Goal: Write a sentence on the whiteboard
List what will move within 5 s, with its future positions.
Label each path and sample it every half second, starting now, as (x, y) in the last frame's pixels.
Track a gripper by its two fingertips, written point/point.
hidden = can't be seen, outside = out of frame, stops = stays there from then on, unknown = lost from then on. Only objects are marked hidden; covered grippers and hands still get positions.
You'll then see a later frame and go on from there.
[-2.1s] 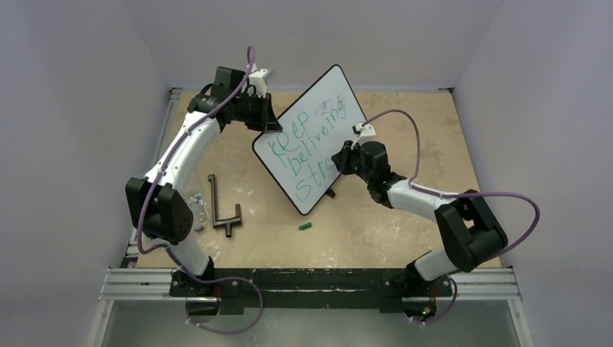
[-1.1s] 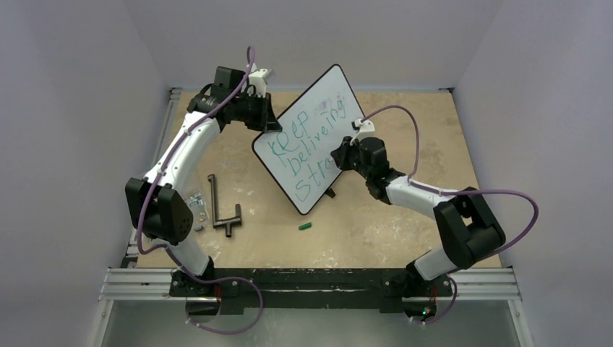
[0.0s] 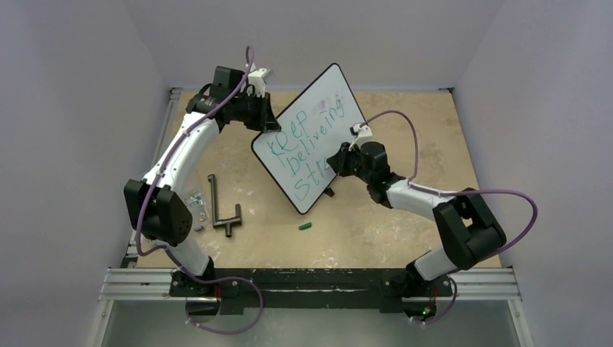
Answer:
white marker pen: (343, 151) (349, 142) (347, 141) (347, 141) (348, 144) (350, 147) (348, 143) (347, 133) (349, 134) stops
robot's right gripper: (328, 159)/(330, 159) (333, 148)/(335, 147) (335, 149)/(337, 149) (333, 147)/(335, 146) (333, 146)/(336, 146) (336, 154)/(338, 154) (335, 149)/(337, 149) (333, 138)/(336, 138) (336, 138)/(338, 138) (338, 143)/(341, 143) (340, 142)/(343, 142)

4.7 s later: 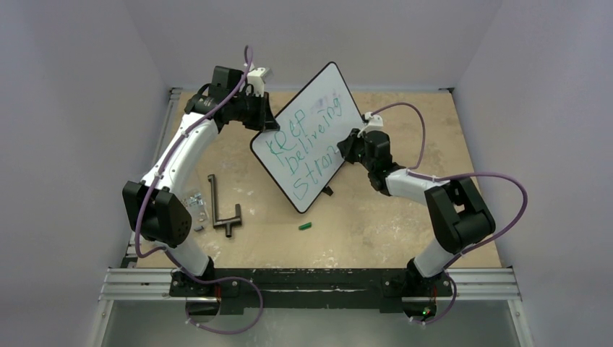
white marker pen: (351, 137) (356, 131) (360, 125) (359, 122) (357, 123) (356, 125) (356, 128) (355, 125) (355, 122) (356, 124) (358, 132)
robot's right gripper: (339, 144)/(341, 144) (348, 136)/(350, 136) (350, 131)/(352, 131) (345, 127)/(347, 127) (343, 127)/(345, 127) (340, 128)/(342, 128) (341, 135)/(343, 135) (342, 131)/(344, 131) (342, 125)/(344, 125) (342, 129)/(344, 130) (345, 136)/(346, 136)

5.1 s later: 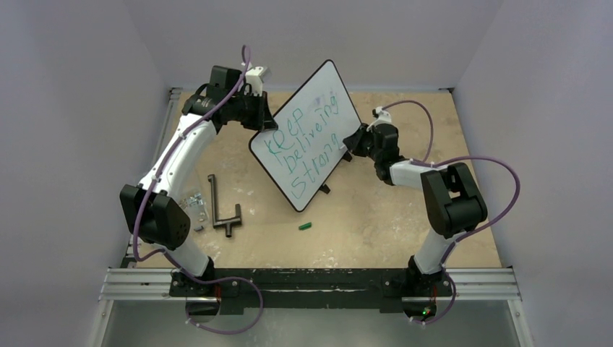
robot's left gripper: (274, 126)/(275, 126) (273, 125)/(274, 125) (272, 124)/(273, 125) (272, 124)/(273, 125) (273, 124)/(273, 124) (273, 123)/(273, 123) (270, 126)/(271, 126) (260, 135)/(263, 136) (260, 135)/(263, 136) (254, 137)/(262, 139) (252, 141)/(264, 144)
robot's right gripper: (344, 140)/(346, 140) (341, 144)/(343, 144) (337, 143)/(339, 143) (338, 132)/(340, 132) (345, 128)/(347, 128) (348, 143)/(350, 143) stops

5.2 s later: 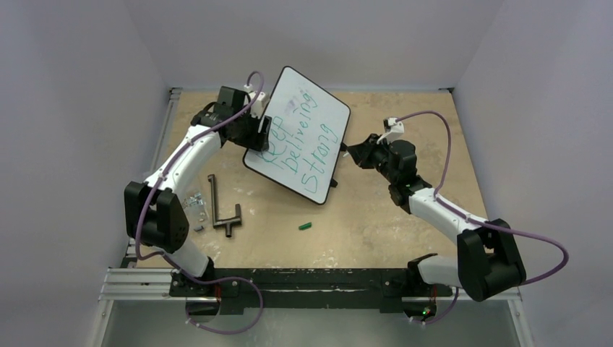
white marker pen: (365, 144) (365, 144) (370, 142) (374, 141) (374, 139) (374, 139) (374, 138) (381, 134) (385, 133) (375, 140) (354, 148)
green marker cap: (305, 226) (305, 226) (305, 226) (305, 226) (305, 226) (305, 226) (311, 229) hidden hidden (311, 150) (308, 148)
robot's left gripper: (252, 141)/(268, 147) (255, 137)/(274, 147) (278, 180)/(291, 195) (293, 210)/(300, 219) (302, 216)/(308, 223) (305, 222)/(309, 227) (315, 227)/(315, 228) (324, 214)/(324, 214) (321, 163)/(322, 163) (312, 143)/(312, 143) (306, 146)/(306, 145)
robot's right gripper: (349, 147)/(351, 147) (349, 148)/(351, 148) (353, 146)/(356, 146) (357, 144)/(359, 144) (358, 141)/(361, 141) (357, 141)/(360, 142) (357, 140)/(360, 140) (364, 132)/(367, 132) (367, 129)/(369, 129) (357, 135)/(359, 133) (331, 142)/(334, 139)

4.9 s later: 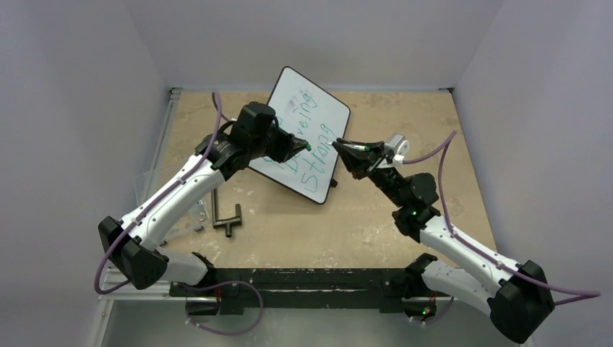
white marker pen: (356, 147) (342, 152) (340, 153) (338, 153) (335, 153) (329, 151) (322, 148) (323, 132) (326, 120) (331, 122) (342, 132)
green marker cap: (307, 147) (312, 151) (312, 150) (312, 149) (312, 148) (309, 148) (304, 143) (302, 126) (301, 114) (306, 117) (323, 132)
robot's left gripper: (305, 144)/(306, 144) (311, 151)/(311, 150) (310, 146)/(311, 145) (311, 146)/(311, 145) (310, 147)/(310, 146) (308, 148)/(308, 147) (306, 147)/(306, 146) (302, 127)/(302, 126) (317, 138)/(317, 138) (317, 147)/(318, 140) (310, 151)/(314, 140)
robot's right gripper: (334, 141)/(336, 139) (322, 145)/(324, 142) (322, 146)/(325, 144) (319, 149)/(322, 147) (318, 149)/(320, 147) (312, 149)/(314, 146) (305, 146)/(307, 143) (303, 121)/(306, 120) (306, 111)/(309, 112) (311, 112)/(313, 113) (322, 131)/(325, 131)

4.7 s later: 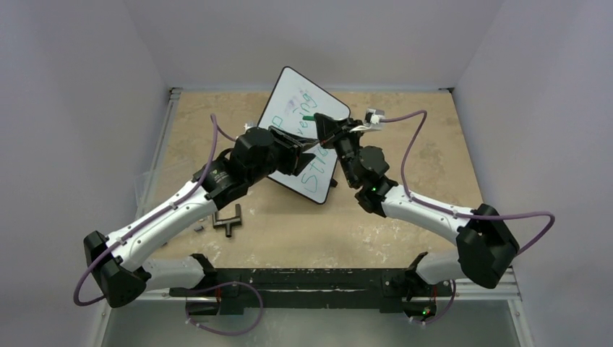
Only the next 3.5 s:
white marker pen: (333, 124) (350, 139) (349, 167) (350, 182) (355, 187) (362, 190) stops
green marker cap: (308, 118) (336, 146) (347, 183) (348, 196) (354, 200) (362, 202) stops
robot's left gripper: (315, 154)/(318, 142) (296, 152)/(301, 141) (263, 153)/(276, 145) (234, 155)/(263, 146) (233, 152)/(263, 146) (233, 152)/(263, 146) (229, 150)/(260, 146) (219, 139)/(253, 137)
robot's right gripper: (316, 114)/(319, 114) (341, 138)/(343, 138) (347, 172)/(350, 172) (349, 189)/(352, 189) (351, 187)/(356, 187) (355, 186)/(364, 187) (349, 176)/(376, 178) (353, 149)/(383, 150)

